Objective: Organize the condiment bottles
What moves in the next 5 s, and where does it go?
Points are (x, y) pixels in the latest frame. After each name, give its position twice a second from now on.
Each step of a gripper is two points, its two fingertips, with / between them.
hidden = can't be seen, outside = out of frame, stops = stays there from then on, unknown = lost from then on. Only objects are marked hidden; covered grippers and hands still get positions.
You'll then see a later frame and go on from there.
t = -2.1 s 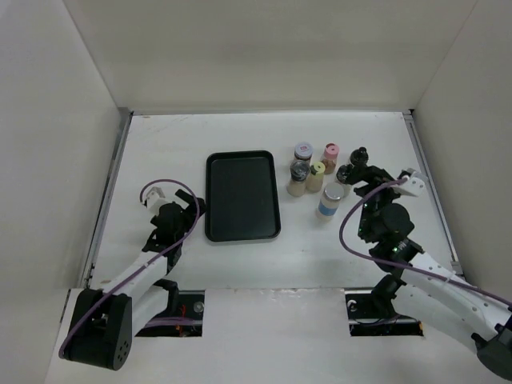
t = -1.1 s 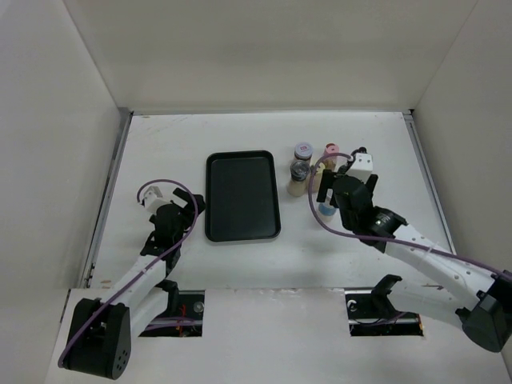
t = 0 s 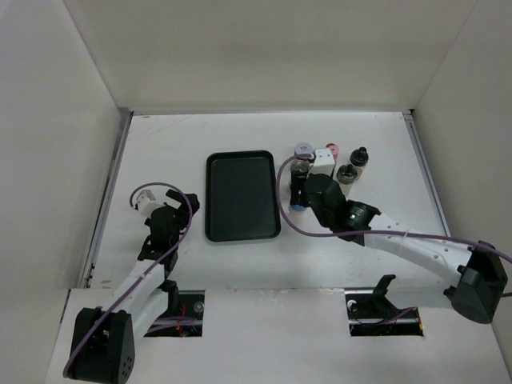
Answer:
blue-label jar with silver lid: (300, 196) (234, 171) (219, 156) stops
grinder jar with dark clear lid: (298, 178) (298, 178) (298, 178) (298, 178) (298, 178) (298, 178) (296, 177) (275, 169) (242, 159) stops
robot's right gripper: (291, 185)/(310, 182) (220, 158)/(237, 153) (210, 148)/(227, 143) (215, 144)/(239, 137) (286, 148)/(308, 148) (287, 167)/(311, 166) (288, 166)/(307, 164) (254, 138)/(274, 135) (231, 148)/(249, 144) (237, 148)/(258, 144) (307, 152)/(328, 155)

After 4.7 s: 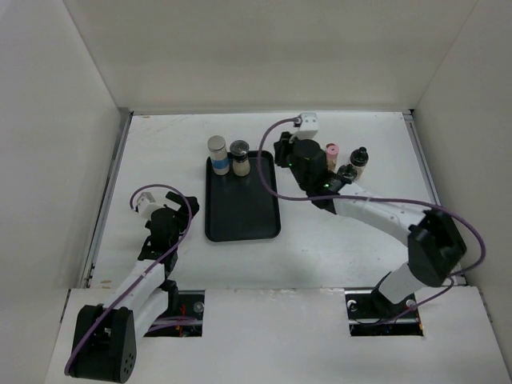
yellow-capped bottle: hidden (316, 177) (315, 176) (262, 171) (237, 177) (224, 182) stops
sauce jar with white lid: hidden (302, 157) (302, 157) (302, 157) (302, 157) (302, 157) hidden (302, 157) (300, 156) (301, 160) (257, 184)
robot's right gripper: (276, 143)/(282, 142) (308, 159)/(330, 161) (310, 164)/(324, 166) (269, 162)/(283, 160) (216, 170)/(229, 165) (211, 175)/(232, 168) (268, 143)/(281, 142) (292, 150)/(315, 151) (293, 149)/(312, 150) (296, 153)/(314, 153) (243, 179)/(261, 172)

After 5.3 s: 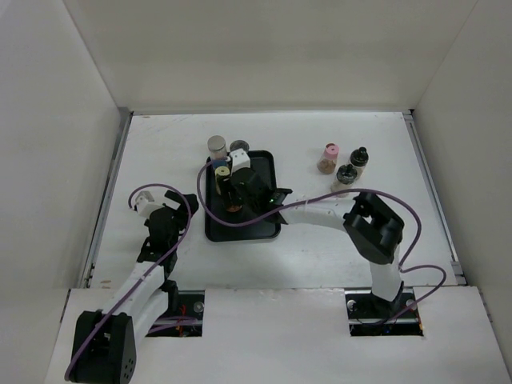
sauce jar with white lid: (233, 198) (224, 194) stops
pink-capped bottle: (329, 158) (329, 158) (329, 158) (329, 158) (329, 158) (308, 150) (272, 162) (232, 211) (222, 219) stops
robot's right gripper: (223, 192)/(239, 184) (211, 190)/(232, 182) (250, 165)/(261, 162) (321, 134)/(342, 138) (324, 143)/(342, 146) (324, 142)/(337, 144) (258, 164)/(272, 160) (219, 206)/(232, 198) (210, 217)/(231, 202) (312, 159)/(329, 162) (337, 172)/(363, 180)

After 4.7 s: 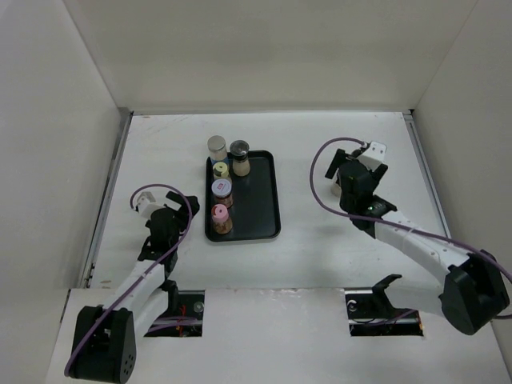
black-capped bottle of pale powder: (344, 181) hidden hidden hidden (250, 192) (243, 216) stops
black-capped bottle of brown spice: hidden hidden hidden (356, 163) (356, 163) (356, 163) (356, 163) hidden (356, 163) (356, 163) (325, 161)
robot's right gripper: (337, 161)/(364, 171) (333, 176)/(358, 183) (340, 167)/(358, 174) (288, 165)/(307, 165) (240, 180)/(258, 175) (232, 210)/(250, 203) (246, 193)/(273, 187) (328, 157)/(338, 159) (350, 155)/(372, 164) (355, 150)/(370, 157) (328, 152)/(345, 157)

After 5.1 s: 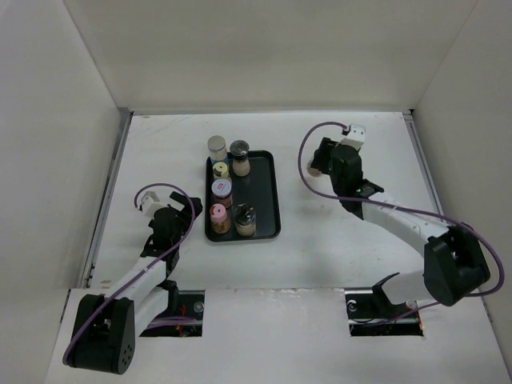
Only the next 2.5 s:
black-capped bottle of brown spice: (319, 161) (266, 192) (265, 215) stops
robot's left gripper: (182, 216)/(198, 199) (182, 215)/(197, 197) (181, 213)/(196, 196) (180, 214)/(195, 196) (171, 216)/(187, 196) (165, 225)/(182, 204)
robot's right gripper: (316, 151)/(334, 155) (262, 186)/(279, 183) (257, 210)/(274, 205) (255, 213)/(281, 205) (306, 184)/(331, 191) (310, 191)/(334, 200)

